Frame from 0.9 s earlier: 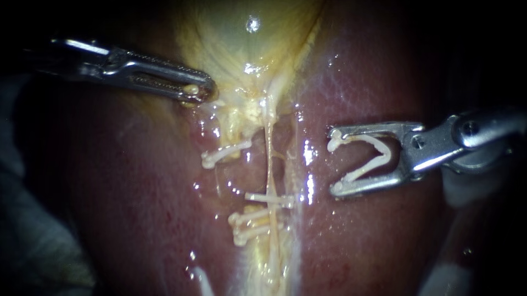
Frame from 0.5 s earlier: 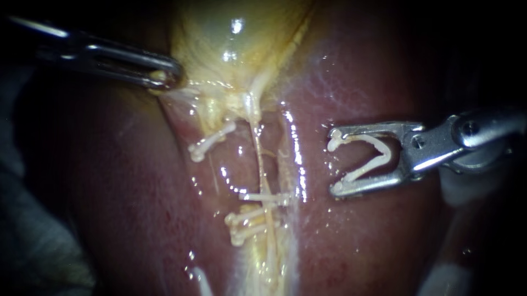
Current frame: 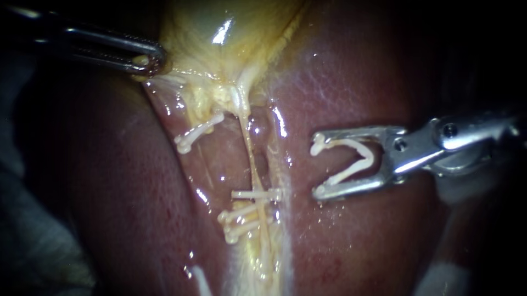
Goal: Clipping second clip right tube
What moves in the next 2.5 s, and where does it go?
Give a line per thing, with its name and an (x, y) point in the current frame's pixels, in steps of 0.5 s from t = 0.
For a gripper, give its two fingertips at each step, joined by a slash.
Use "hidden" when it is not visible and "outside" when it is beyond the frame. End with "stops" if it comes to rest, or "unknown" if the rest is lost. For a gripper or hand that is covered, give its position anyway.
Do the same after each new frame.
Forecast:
white surgical clip: (343, 164) (306, 182) (271, 177) (255, 187) (254, 195) (253, 200)
right gripper: (314, 137)/(315, 195) (281, 162)/(280, 210) (251, 162)/(245, 200) (229, 174)/(231, 212) (225, 186)/(227, 218) (223, 193)/(226, 221)

